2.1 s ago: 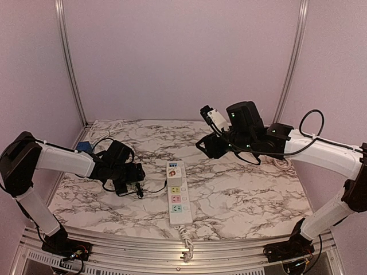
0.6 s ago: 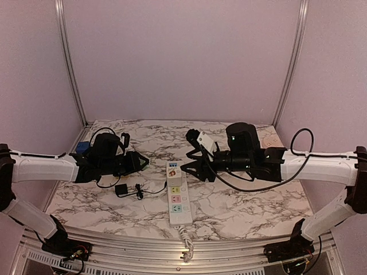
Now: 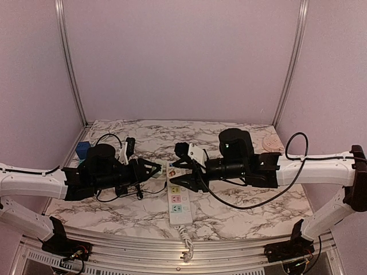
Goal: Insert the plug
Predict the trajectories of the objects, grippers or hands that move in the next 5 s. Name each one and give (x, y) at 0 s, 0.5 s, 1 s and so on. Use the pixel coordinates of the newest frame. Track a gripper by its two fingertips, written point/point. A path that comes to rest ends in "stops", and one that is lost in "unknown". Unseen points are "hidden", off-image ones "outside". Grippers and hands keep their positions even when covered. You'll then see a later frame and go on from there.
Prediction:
green plug adapter: (157, 170) (161, 169) (163, 171) (165, 171) (166, 174) (167, 179) (178, 185) (179, 193) stops
robot's left gripper: (153, 171)/(159, 167) (158, 171)/(163, 168) (158, 171)/(164, 167) (161, 174)/(166, 170) (162, 175)/(167, 171) (157, 172)/(166, 164) (139, 171)/(150, 163) (132, 175)/(145, 168) (131, 178)/(144, 171) stops
robot's right gripper: (171, 181)/(174, 166) (166, 182)/(169, 167) (165, 180)/(169, 165) (164, 180)/(167, 165) (164, 179)/(166, 168) (166, 185)/(168, 174) (180, 190)/(180, 180) (180, 204)/(179, 195) (179, 198)/(178, 189) stops

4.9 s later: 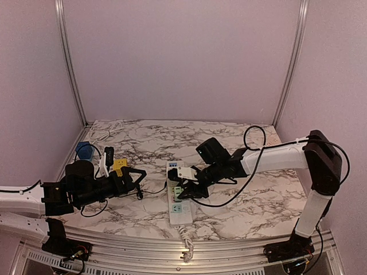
robot's left gripper: (132, 180)/(145, 173) (132, 180)/(146, 173) (132, 181)/(145, 174) (132, 180)/(146, 174) (133, 181)/(147, 175) (133, 181)/(147, 174) (132, 181)/(147, 174) (132, 181)/(147, 174) (135, 180)/(152, 174) (156, 189)/(182, 193) (164, 204)/(189, 212)
robot's right gripper: (180, 197)/(179, 188) (181, 198)/(180, 190) (180, 198)/(180, 190) (178, 199)/(178, 191) (178, 197)/(178, 189) (182, 198)/(182, 189) (187, 198)/(189, 189) (191, 177)/(198, 154) (203, 165)/(221, 145) (211, 160)/(232, 145) (212, 161)/(232, 146)

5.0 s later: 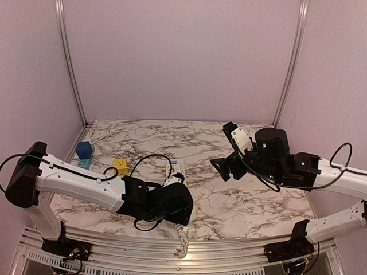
green plug adapter: hidden hidden hidden (202, 172) (202, 172) (201, 172) (190, 163) (171, 147) stops
white power strip: (178, 190) (178, 190) (189, 181) (199, 172) (199, 172) (198, 172) (188, 163) (171, 148) stops
white cube adapter with picture: (174, 174) (174, 174) (183, 165) (192, 157) (192, 157) (192, 157) (184, 148) (170, 133) stops
robot's left gripper: (164, 204)/(189, 212) (167, 211)/(191, 219) (182, 204)/(198, 209) (172, 194)/(190, 199) (159, 177)/(181, 179) (127, 163)/(149, 161) (123, 164)/(146, 162) (120, 168)/(144, 167) (125, 159)/(148, 158) (106, 158)/(125, 154) (116, 160)/(127, 158)
robot's right gripper: (212, 161)/(232, 146) (213, 159)/(232, 144) (214, 160)/(234, 144) (215, 160)/(235, 144) (210, 192)/(226, 182) (210, 211)/(223, 204) (187, 196)/(192, 194) (164, 176)/(174, 173) (186, 158)/(197, 152) (193, 175)/(205, 168) (194, 175)/(206, 168)

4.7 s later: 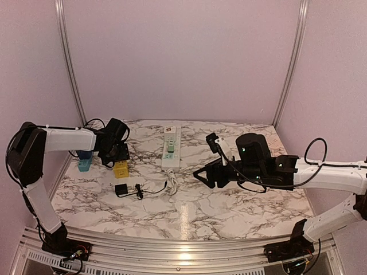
white power strip: (171, 148) (171, 148) (171, 148) (171, 148) (171, 148) (171, 148) (171, 147) (171, 147) (166, 146) (142, 140) (128, 143)
yellow cube adapter: (120, 168) (127, 174) (132, 187) (134, 193) stops
black power adapter with cable: (121, 190) (121, 190) (121, 198) (121, 203) stops
robot's left gripper: (110, 159)/(125, 156) (120, 163)/(130, 161) (129, 176)/(140, 175) (125, 178)/(144, 178) (154, 163)/(174, 163) (160, 161)/(182, 164) (158, 159)/(178, 163) (158, 163)/(175, 165) (154, 160)/(171, 163) (131, 151)/(148, 153) (117, 157)/(134, 158)
robot's right gripper: (194, 174)/(205, 167) (194, 175)/(206, 168) (194, 174)/(206, 167) (192, 173)/(204, 166) (201, 164)/(214, 157) (206, 166)/(219, 159) (207, 165)/(220, 158) (206, 167)/(219, 159) (206, 167)/(219, 160) (206, 169)/(219, 161) (205, 170)/(218, 163)

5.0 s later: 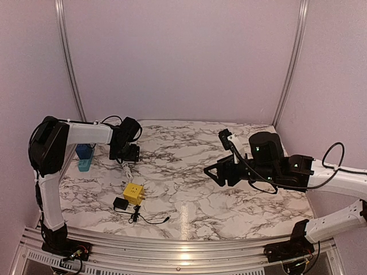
white power strip: (128, 143) (120, 143) (116, 144) stops
robot's left gripper: (117, 157)/(134, 158) (108, 158)/(125, 159) (103, 160)/(122, 161) (98, 159)/(118, 161) (96, 150)/(116, 149) (83, 137)/(103, 132) (83, 140)/(103, 133) (92, 145)/(113, 141) (94, 157)/(116, 154) (92, 158)/(114, 155) (91, 159)/(113, 155)
robot's right gripper: (205, 170)/(218, 163) (203, 172)/(216, 165) (203, 173)/(216, 165) (202, 173)/(215, 165) (202, 172)/(214, 165) (202, 172)/(218, 163) (235, 157)/(257, 156) (260, 150)/(279, 155) (265, 146)/(282, 152) (262, 154)/(277, 160) (264, 156)/(274, 161)

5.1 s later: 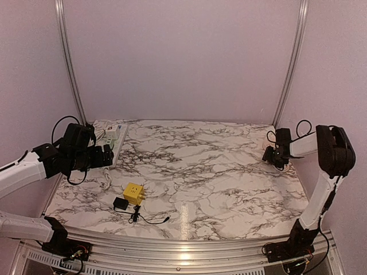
yellow cube adapter: (134, 194) (134, 194) (134, 194) (134, 194) (134, 194) (134, 194) (134, 194) (134, 194) (134, 194) (139, 194) (151, 194)
round pink socket with cord: (275, 153) (268, 156) hidden (213, 176) (210, 175) stops
robot's left gripper: (91, 158)/(113, 155) (90, 159)/(112, 155) (90, 159)/(111, 154) (89, 170)/(110, 165) (103, 180)/(124, 180) (116, 185)/(139, 190) (118, 187)/(141, 192) (123, 188)/(143, 193) (124, 191)/(141, 195) (127, 191)/(138, 194) (139, 185)/(151, 192)
robot's right gripper: (264, 157)/(274, 161) (254, 159)/(261, 161) (230, 168)/(238, 167) (194, 181)/(205, 179) (169, 171)/(187, 168) (201, 144)/(222, 143) (204, 153)/(225, 150) (204, 156)/(224, 152) (203, 156)/(222, 153) (199, 157)/(218, 154) (183, 171)/(199, 166)

